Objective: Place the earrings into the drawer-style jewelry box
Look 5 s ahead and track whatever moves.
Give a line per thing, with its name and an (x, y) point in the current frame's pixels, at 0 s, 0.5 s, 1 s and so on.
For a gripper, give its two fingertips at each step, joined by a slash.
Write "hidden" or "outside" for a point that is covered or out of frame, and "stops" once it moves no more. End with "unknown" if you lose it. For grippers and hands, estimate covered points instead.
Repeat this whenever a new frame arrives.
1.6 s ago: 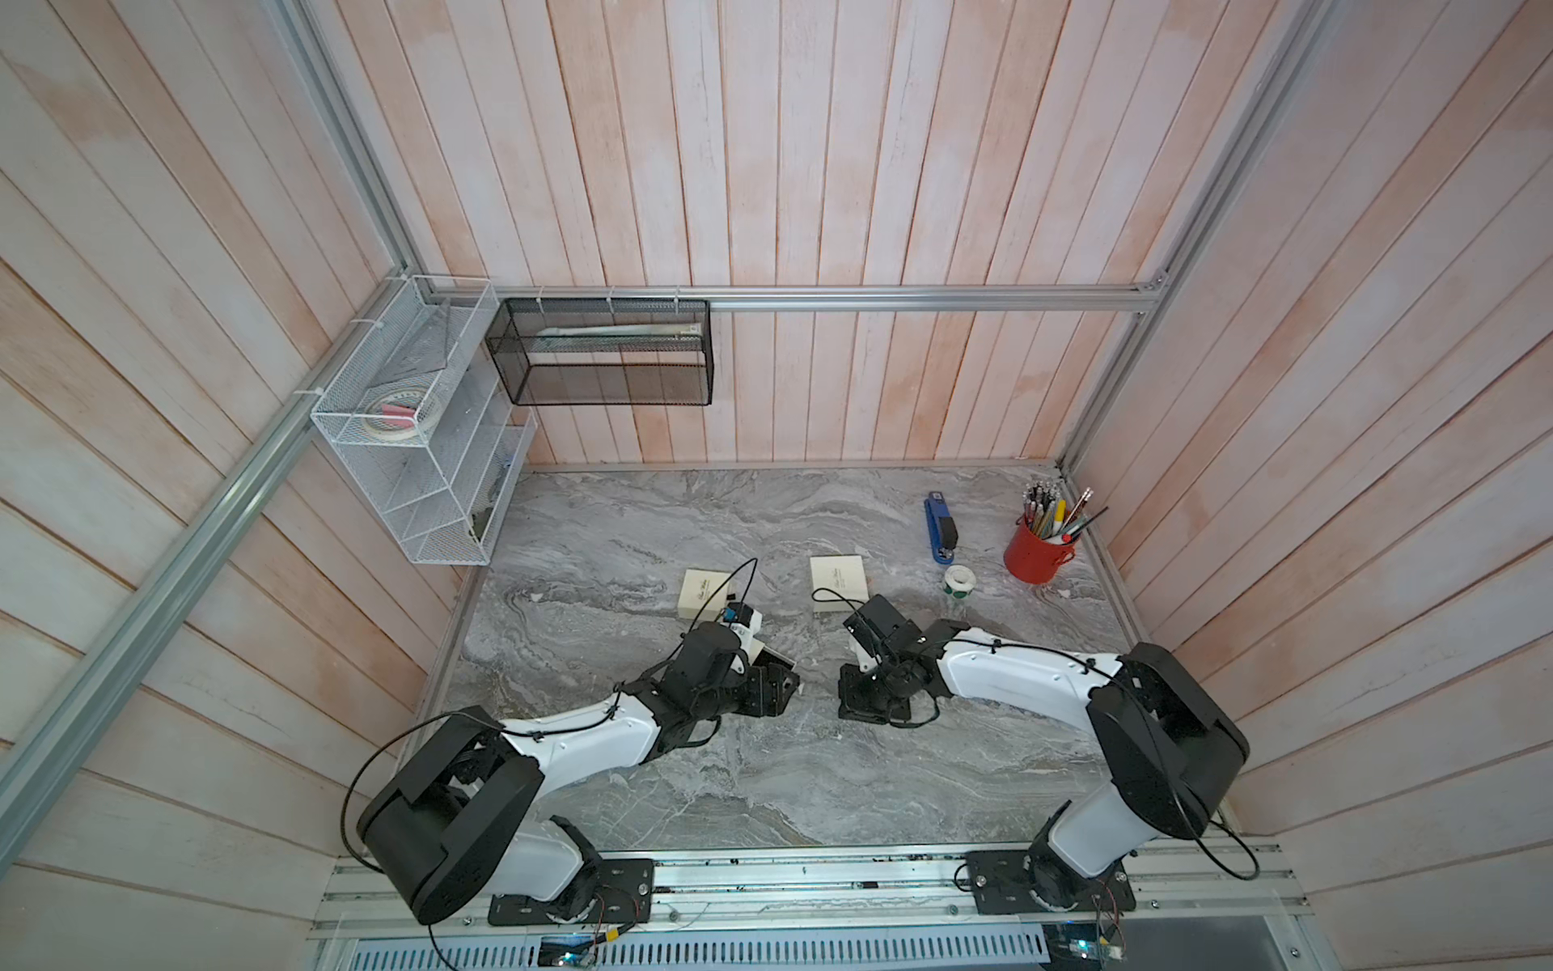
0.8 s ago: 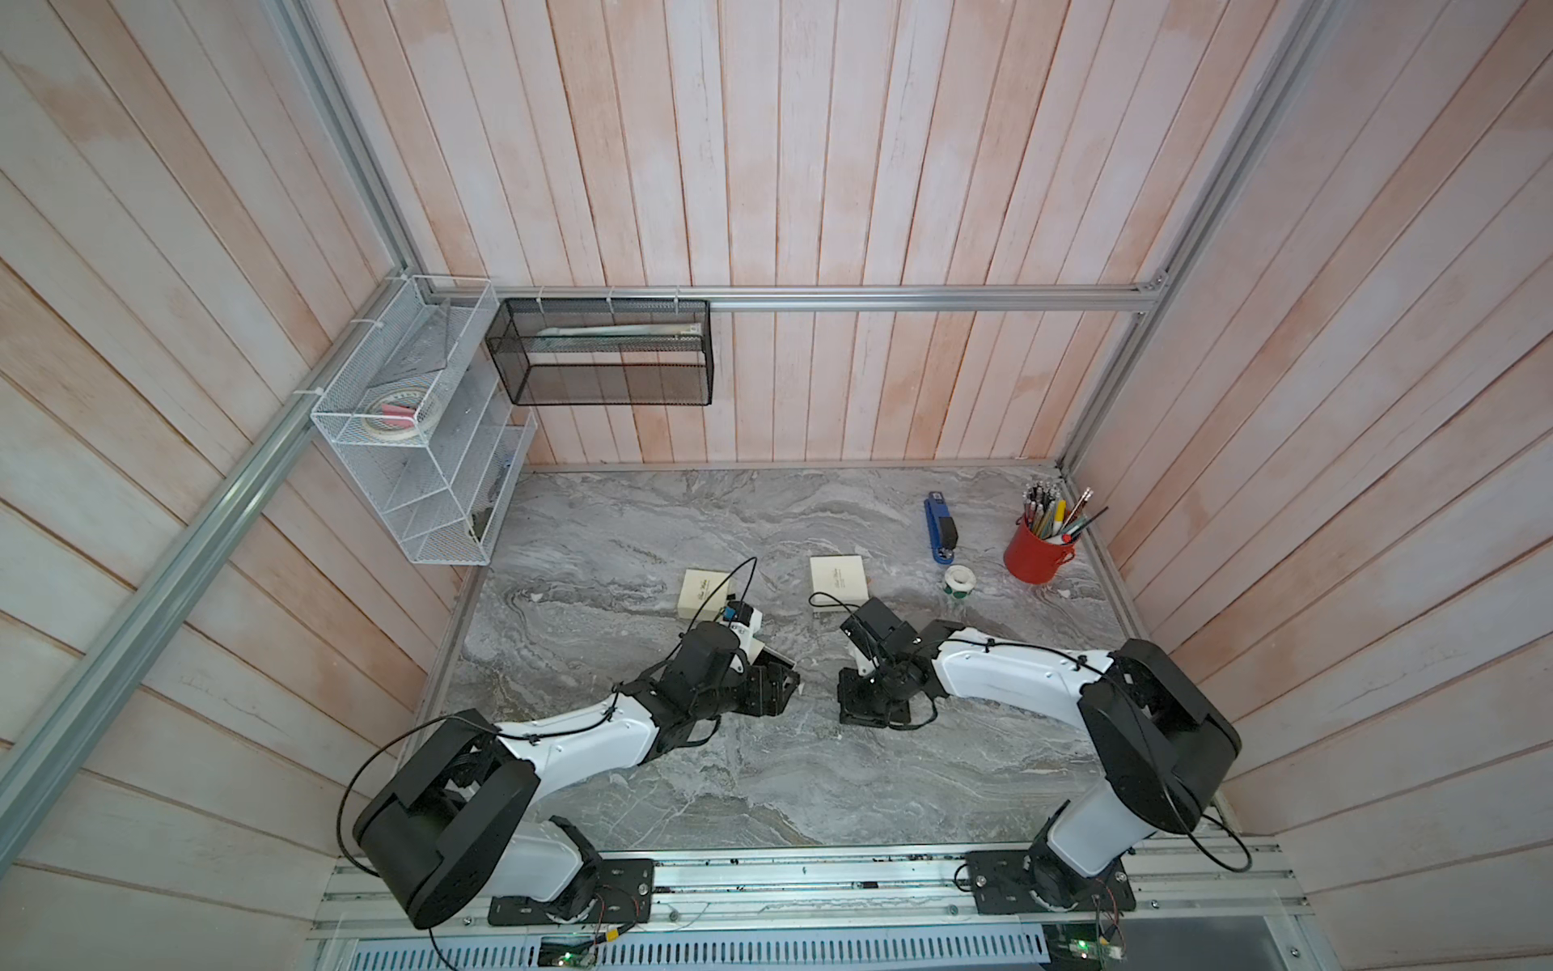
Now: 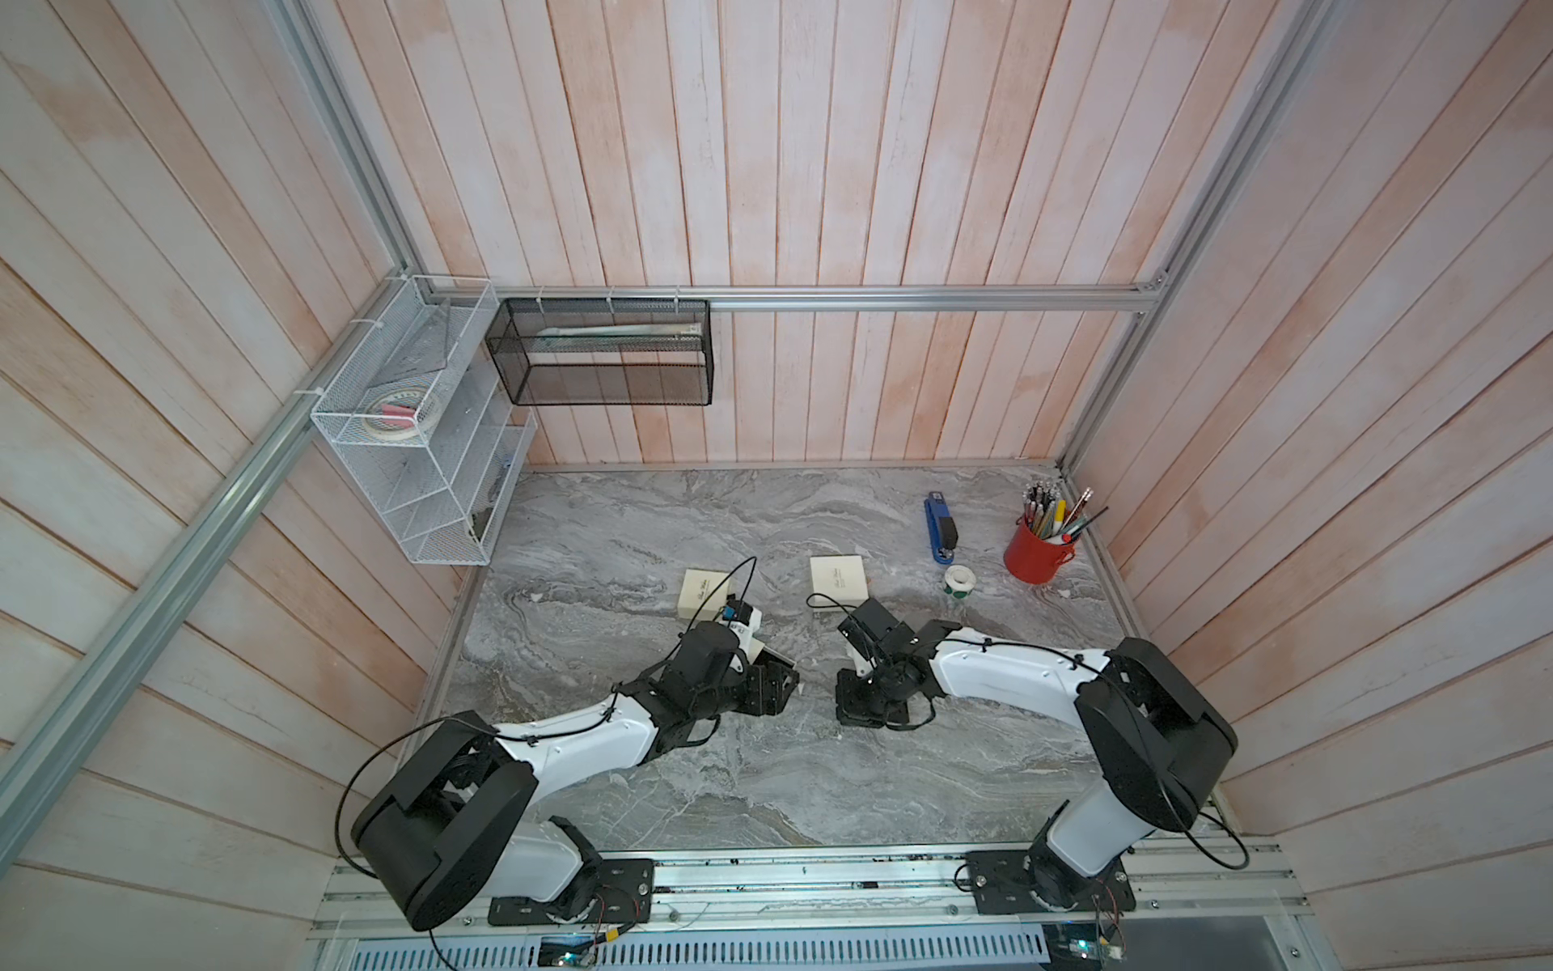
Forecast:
robot's left gripper: (758, 673)/(797, 678) (717, 644)/(760, 642) (697, 638)/(745, 632) (721, 656)/(763, 650) (730, 654)/(766, 651) (758, 659)/(777, 659) (766, 667)/(785, 667) stops
robot's right gripper: (843, 721)/(843, 721) (836, 691)/(836, 691) (843, 658)/(843, 658) (849, 644)/(849, 644) (825, 653)/(825, 653) (803, 656)/(803, 656) (800, 661)/(800, 661) stops

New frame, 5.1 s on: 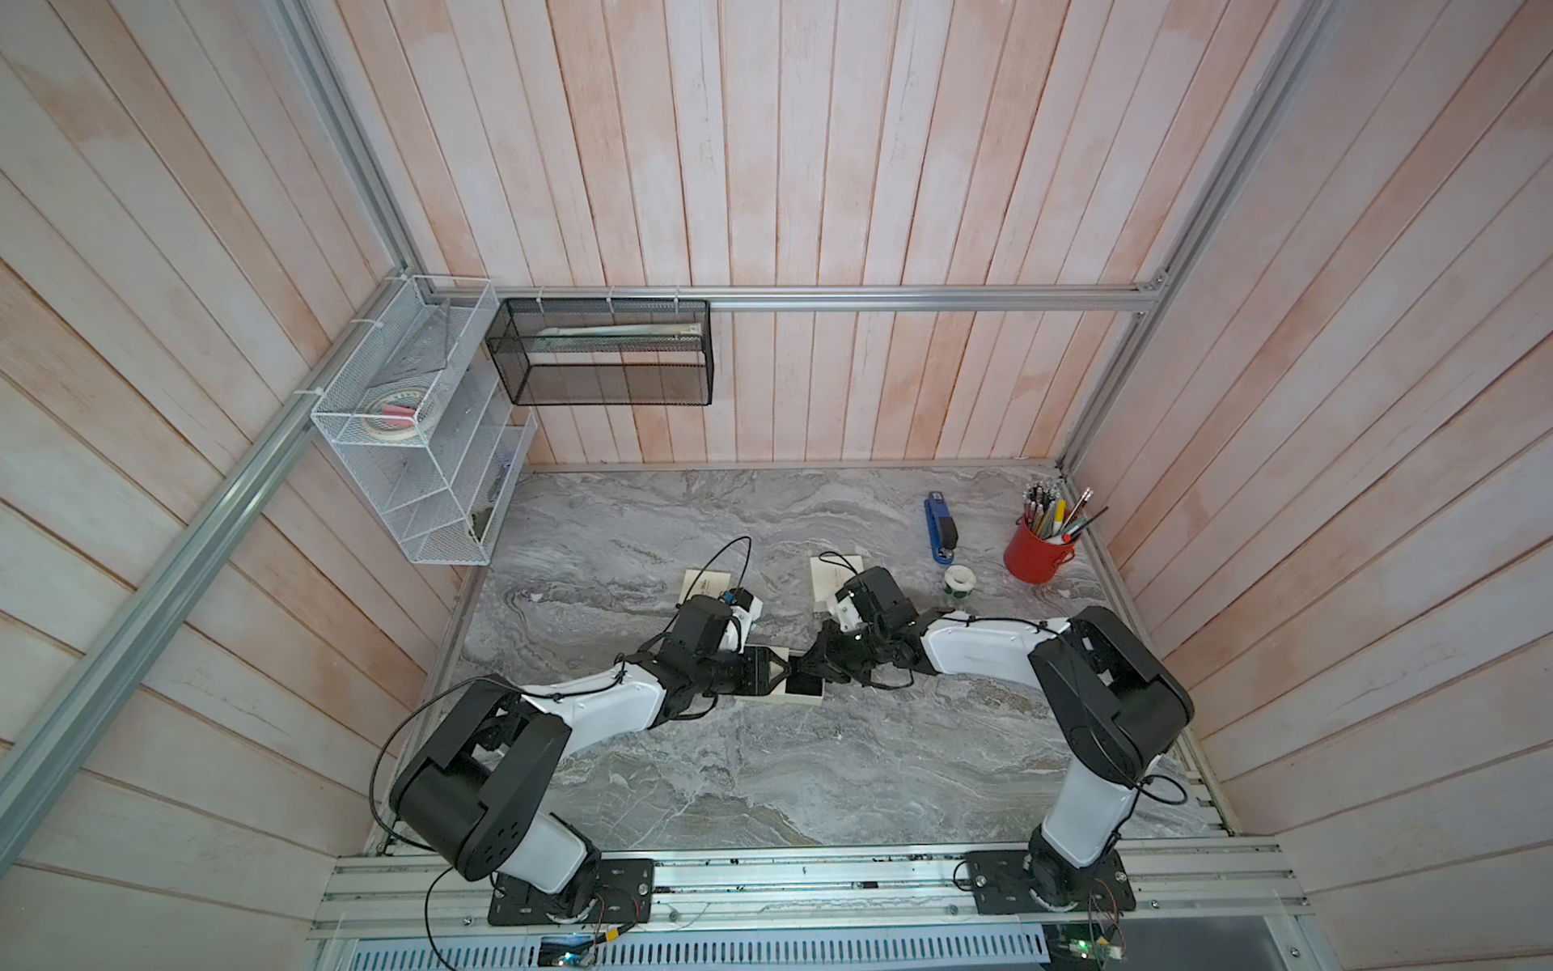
robot's right gripper: (799, 666)/(803, 668) (803, 658)/(804, 659) (798, 657)/(798, 657) (800, 664)/(800, 664) (804, 667)/(804, 667) (818, 636)/(822, 637) (856, 675)/(865, 669) (845, 712)/(854, 701) stops

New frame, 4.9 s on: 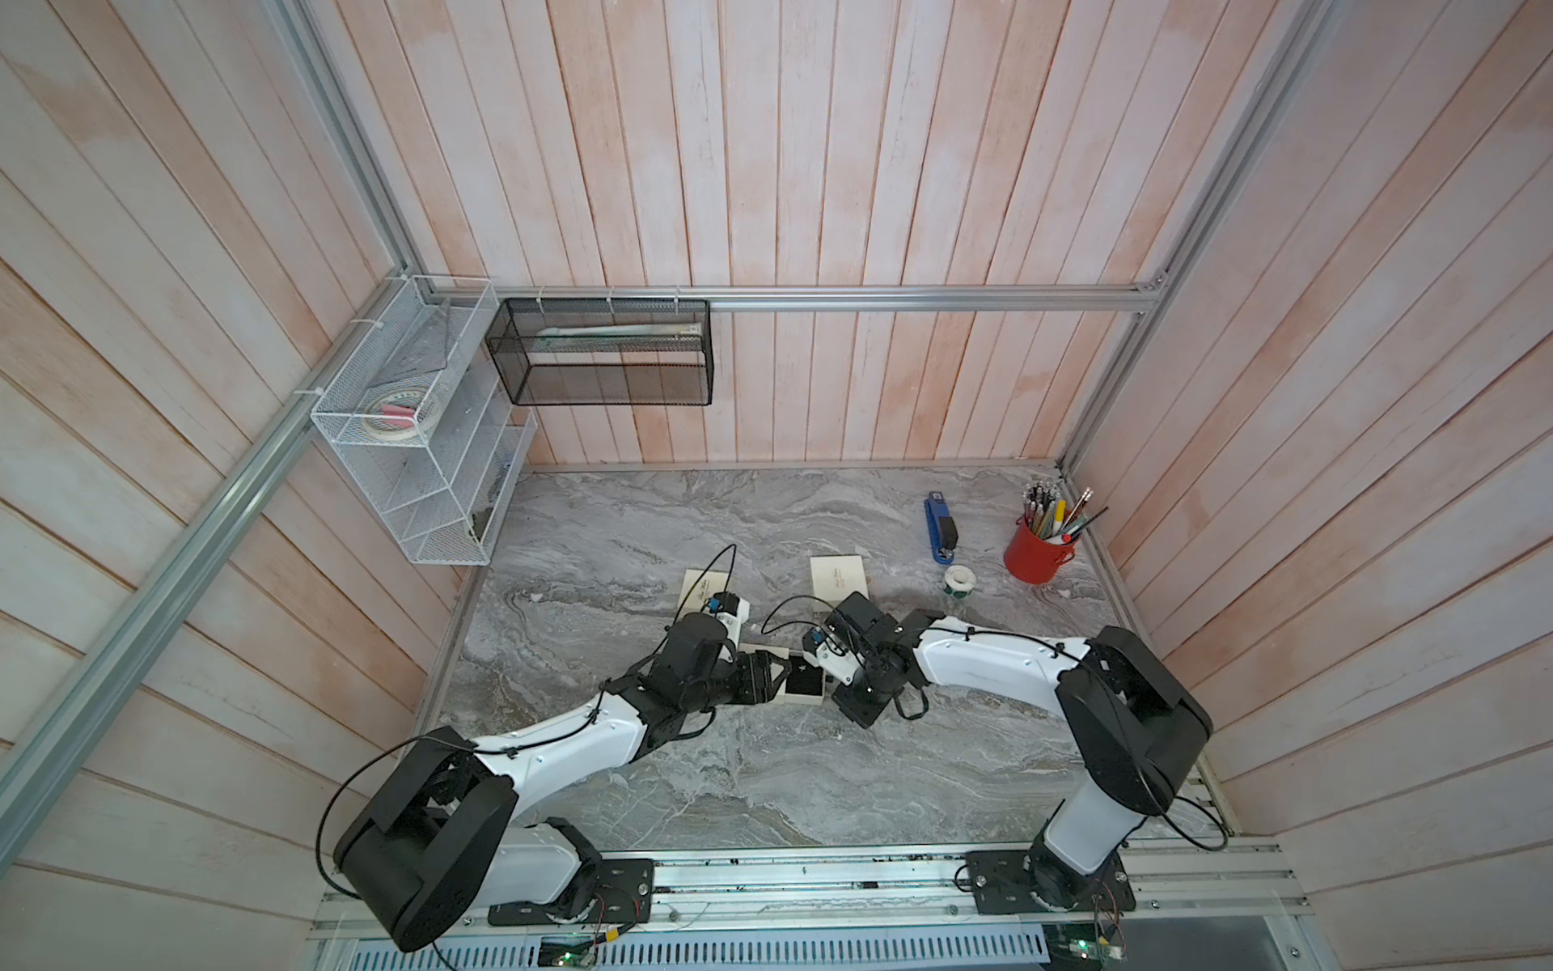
robot's left gripper: (760, 668)/(789, 667) (760, 669)/(789, 668) (761, 664)/(791, 663) (761, 664)/(791, 664) (762, 663)/(792, 663) (762, 663)/(792, 663) (762, 663)/(792, 663) (732, 630)/(762, 628) (743, 647)/(768, 646) (763, 659)/(786, 660) (768, 669)/(790, 669)
robot's right gripper: (846, 712)/(850, 706) (848, 710)/(848, 709) (847, 705)/(847, 705) (847, 710)/(847, 710) (847, 713)/(849, 710) (849, 716)/(852, 714) (850, 716)/(850, 716) (827, 668)/(827, 668) (811, 669)/(811, 669) (800, 673)/(800, 673) (797, 676)/(797, 676)

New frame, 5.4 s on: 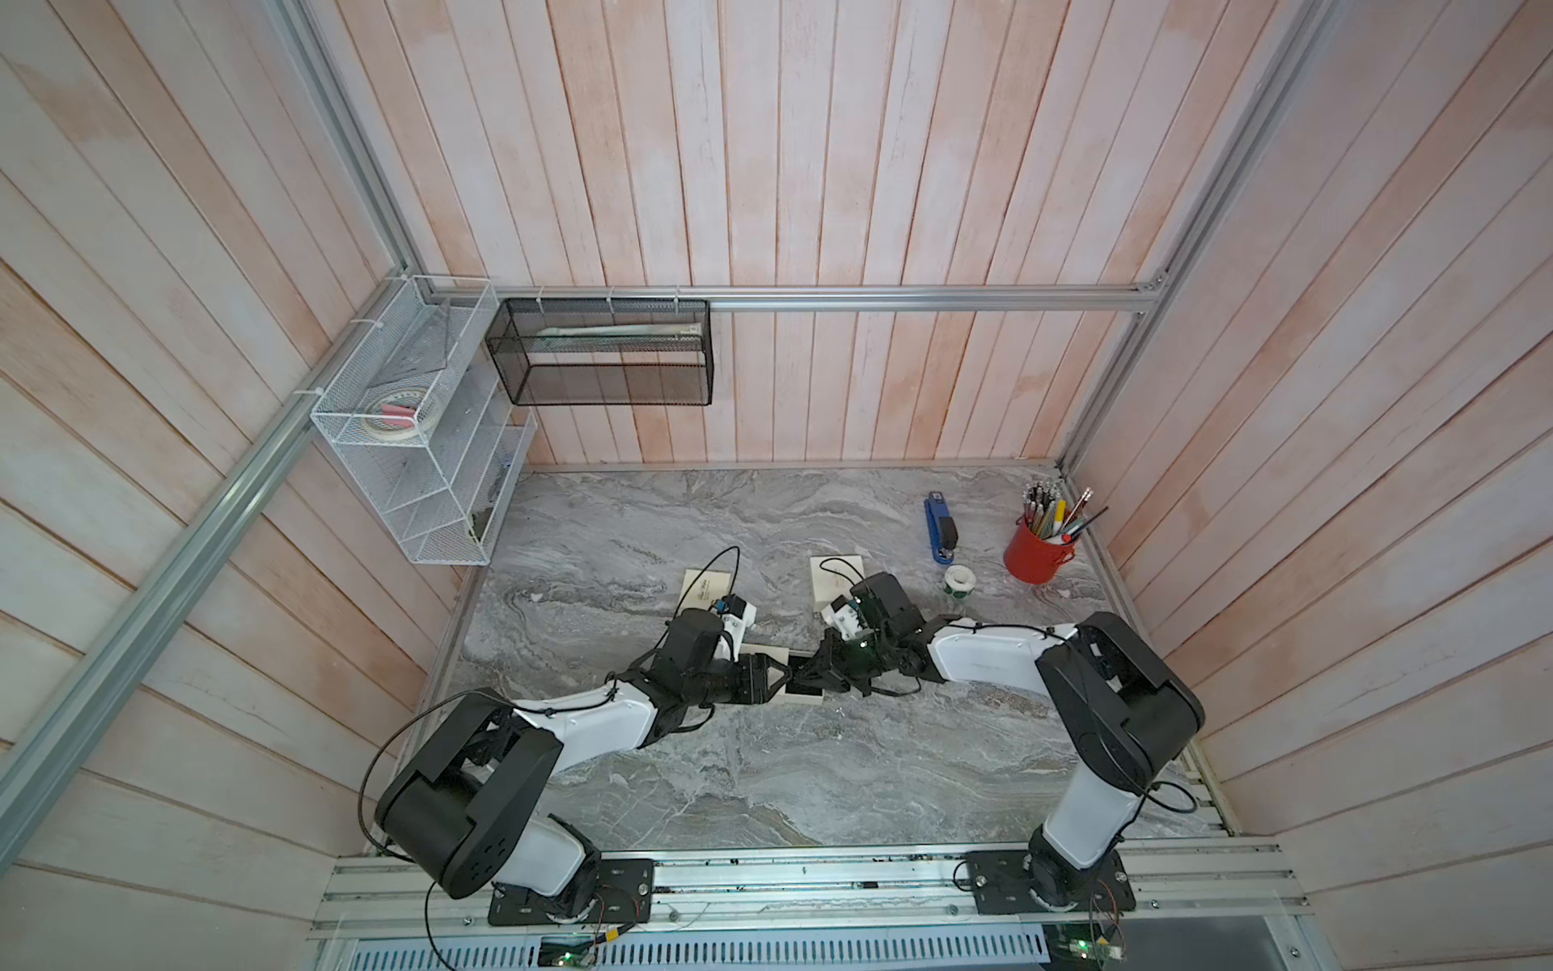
robot's left gripper: (768, 674)/(790, 674) (769, 673)/(791, 673) (769, 672)/(791, 672) (768, 671)/(790, 671) (764, 665)/(787, 666) (763, 666)/(785, 667) (761, 667)/(784, 668) (751, 663)/(776, 664) (745, 652)/(771, 655) (743, 647)/(768, 651) (732, 652)/(757, 656)
robot's right gripper: (797, 679)/(797, 679) (798, 681)/(798, 681) (803, 683)/(803, 683) (803, 675)/(807, 677) (799, 666)/(800, 666) (800, 679)/(800, 679) (806, 682)/(806, 682) (802, 678)/(807, 679) (798, 647)/(803, 648) stops

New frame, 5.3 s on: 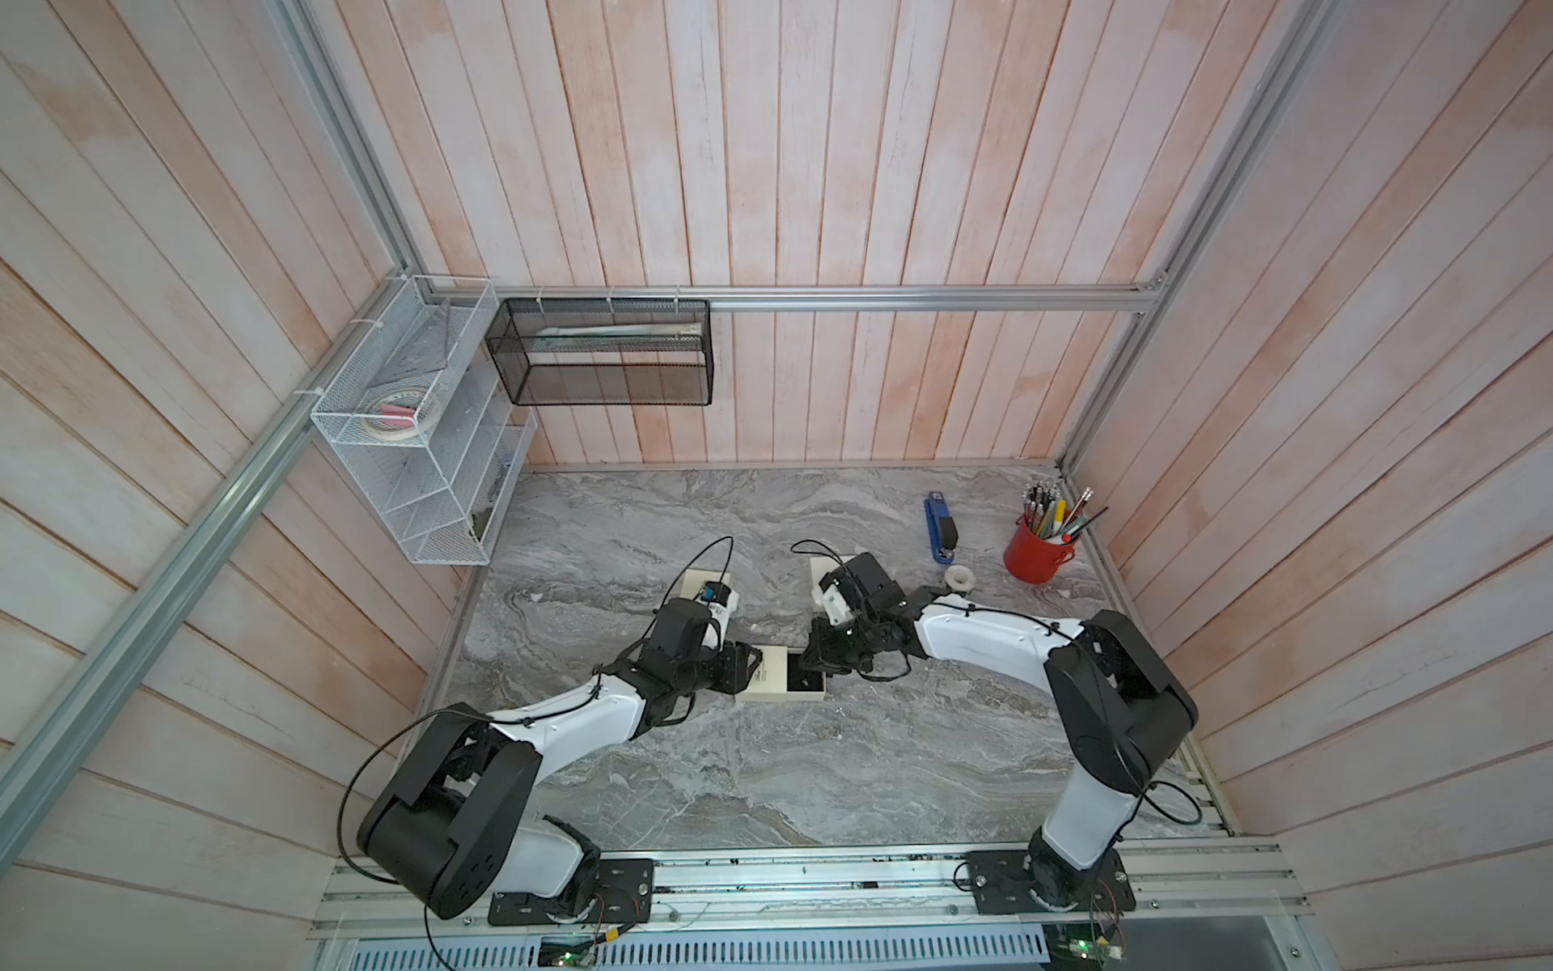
cream jewelry box with black-lined drawer: (779, 675) (779, 675) (779, 675) (779, 675) (772, 673) (771, 646) (769, 615) (761, 597) stops
robot's left gripper: (736, 652)/(760, 657) (731, 651)/(755, 656) (729, 645)/(753, 649) (727, 662)/(755, 663) (739, 674)/(762, 674) (748, 646)/(771, 646) (753, 589)/(776, 587) (739, 575)/(773, 572) (764, 586)/(799, 586) stops
robot's right gripper: (800, 664)/(803, 664) (802, 679)/(803, 679) (802, 672)/(805, 673) (836, 673)/(839, 674) (806, 680)/(808, 680) (795, 667)/(798, 668) (794, 609)/(798, 610) (795, 584)/(811, 587) (856, 555)/(888, 563) (843, 565)/(869, 570) (836, 576)/(854, 578)

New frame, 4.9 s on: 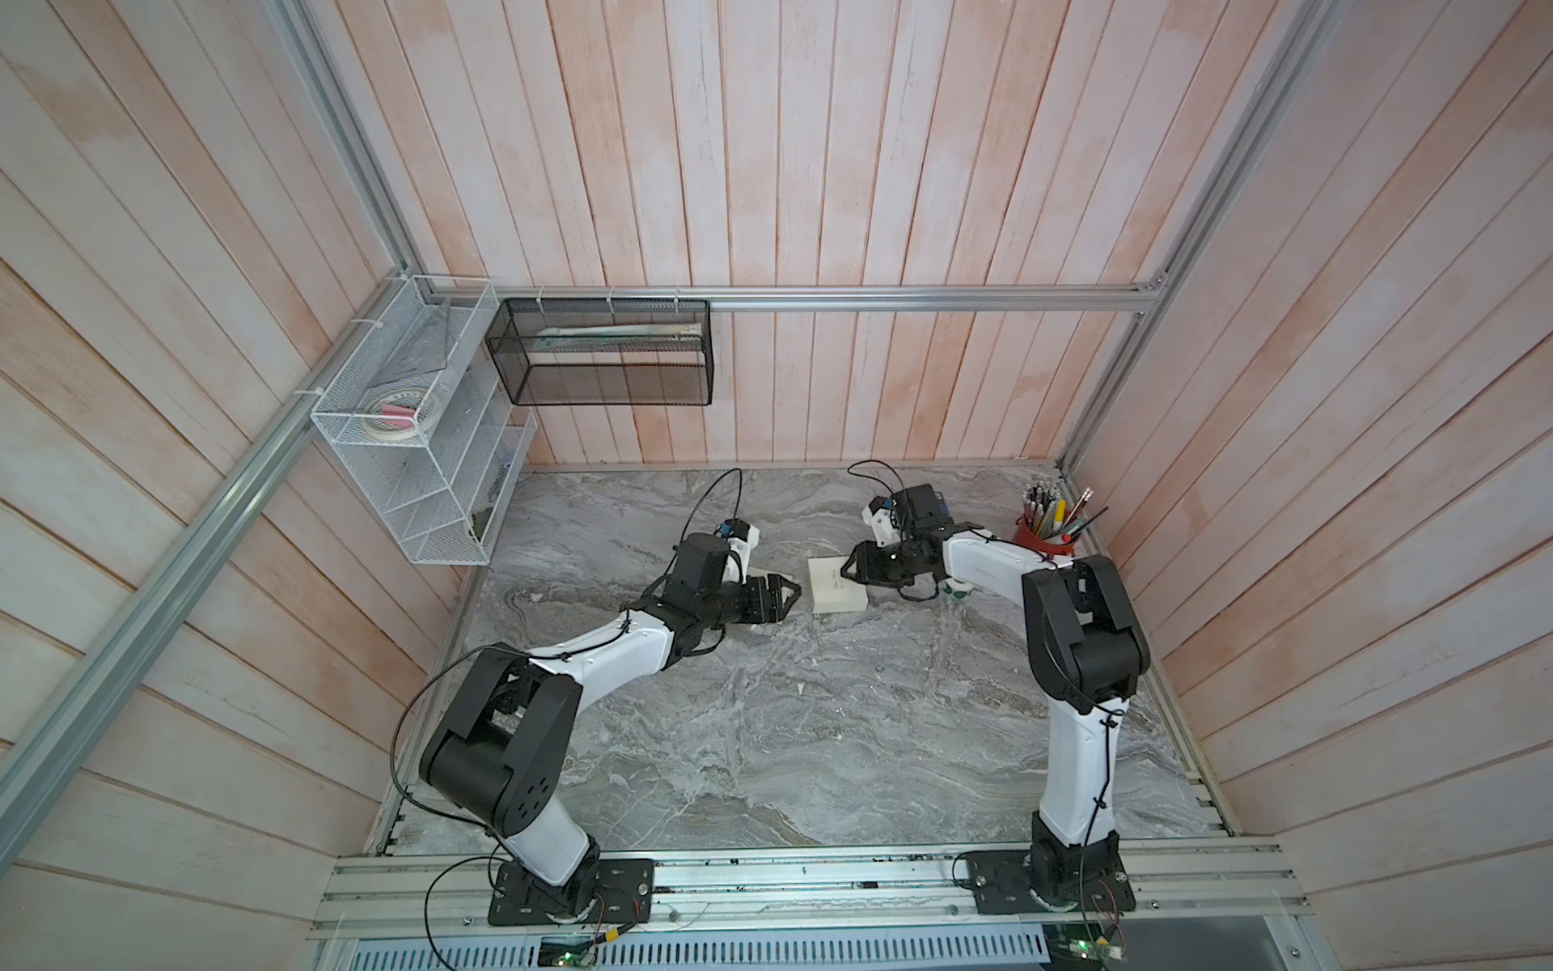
cream square jewelry box: (837, 585) (808, 619) (796, 683) (795, 697) (790, 693) (769, 671) (755, 655) stops
robot's left gripper: (765, 592)/(799, 591) (751, 611)/(787, 610) (728, 648)/(764, 642) (744, 683)/(777, 677) (761, 689)/(783, 683) (738, 648)/(760, 641) (715, 639)/(747, 631) stops
robot's right gripper: (841, 574)/(859, 576) (809, 606)/(824, 603) (796, 672)/(817, 669) (801, 699)/(827, 698) (800, 716)/(818, 715) (766, 694)/(784, 695) (771, 678)/(789, 674) (778, 681)/(791, 678) (776, 678)/(783, 676) (774, 675)/(774, 675) (786, 685)/(786, 685)

